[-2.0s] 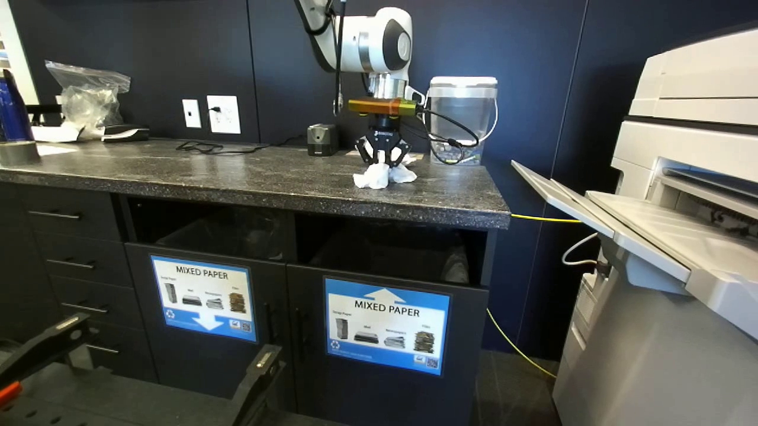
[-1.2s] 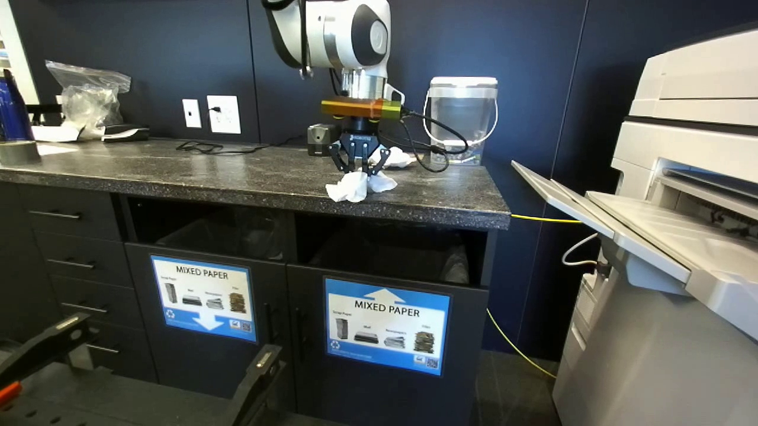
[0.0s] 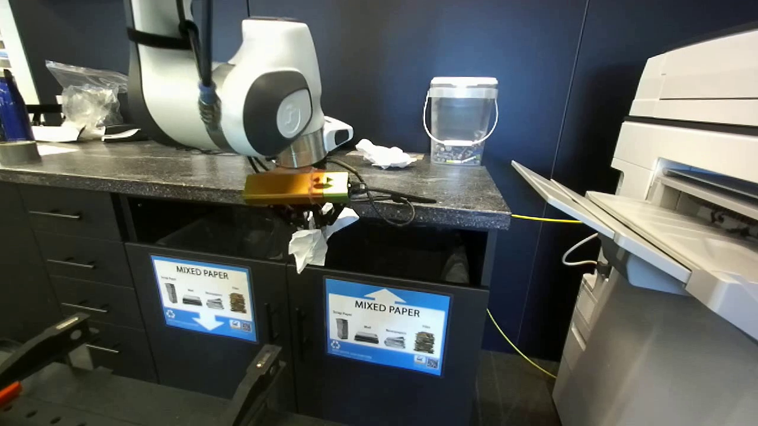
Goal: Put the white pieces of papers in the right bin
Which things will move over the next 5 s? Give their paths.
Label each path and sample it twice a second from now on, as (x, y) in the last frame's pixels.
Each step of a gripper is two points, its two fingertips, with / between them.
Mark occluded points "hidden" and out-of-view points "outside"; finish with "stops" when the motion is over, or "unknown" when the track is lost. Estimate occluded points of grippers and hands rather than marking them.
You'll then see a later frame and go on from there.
crumpled white paper: (317, 240) (340, 252) hidden hidden hidden hidden hidden hidden hidden hidden hidden
gripper: (318, 237)/(309, 238) (341, 257)/(332, 257) (359, 256)/(351, 257) (368, 257)/(360, 257) (370, 251)/(363, 252) (370, 253)/(363, 254) (380, 254)/(353, 254) (390, 258)/(355, 258) (381, 254)/(345, 254) (373, 262)/(335, 260) (364, 246)/(322, 244)

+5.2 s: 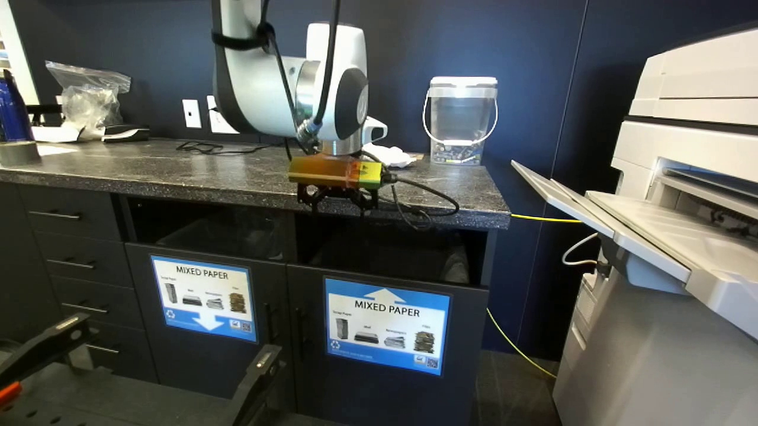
gripper: (360, 221)/(318, 219) (378, 176)/(338, 169) (386, 149)/(352, 141) (365, 152)/(339, 141) (368, 146)/(352, 133) (373, 152)/(366, 138) (374, 154)/(371, 140) (372, 165)/(370, 150) (376, 170)/(374, 157) (380, 169)/(379, 165) (381, 170)/(379, 168)

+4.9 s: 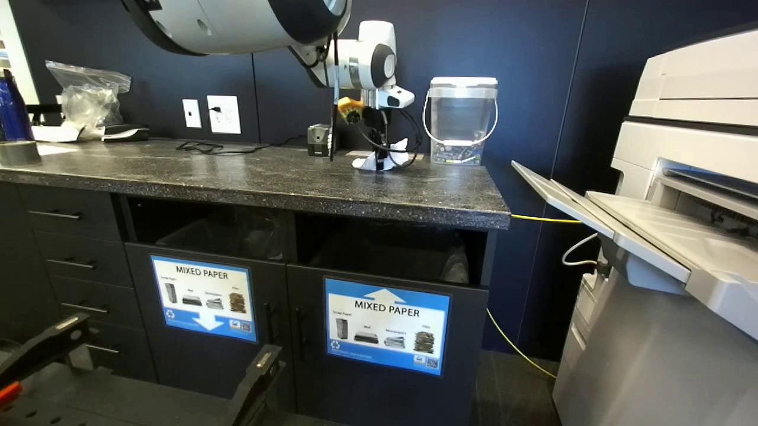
crumpled white paper: (381, 157) (372, 160) (366, 162) (365, 163) (363, 165) (364, 165) (358, 168) (346, 174) (321, 188) (284, 209) (275, 234)
gripper: (382, 169)/(381, 167) (378, 170)/(375, 169) (375, 172)/(372, 171) (378, 174)/(373, 173) (373, 177)/(368, 176) (376, 175)/(372, 175) (372, 175)/(368, 176) (360, 183)/(355, 183) (340, 192)/(334, 192) (307, 211)/(301, 211) (269, 260)/(261, 260)

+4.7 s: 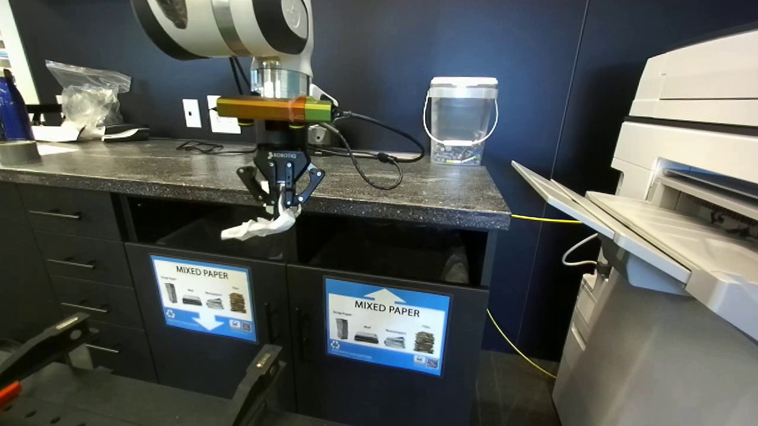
crumpled white paper: (268, 219) (282, 248) (295, 277) (318, 276) (342, 271) (361, 267) hidden hidden hidden hidden hidden
gripper: (288, 229)/(280, 229) (277, 268)/(269, 268) (311, 278)/(304, 278) (341, 273)/(335, 273) (363, 274)/(358, 274) (377, 256)/(372, 256) (384, 249)/(379, 249) (380, 256)/(375, 256) (383, 254)/(379, 254) (386, 257)/(380, 256) (394, 259)/(367, 256)

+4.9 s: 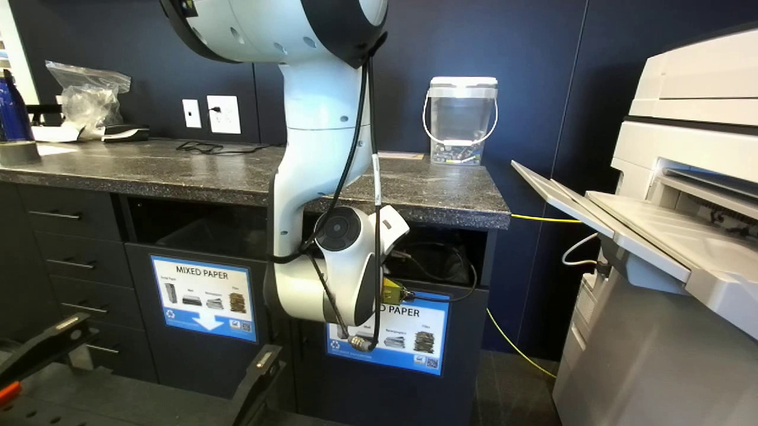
gripper: (393, 259)/(372, 257) (402, 263)/(369, 259) (407, 264)/(374, 260) (397, 258)/(362, 255) (404, 245)/(369, 241) (403, 255)/(369, 251) (397, 258)/(360, 255) (373, 257)/(329, 256) (341, 232)/(288, 235) (299, 210)/(241, 212) (287, 152)/(220, 154)

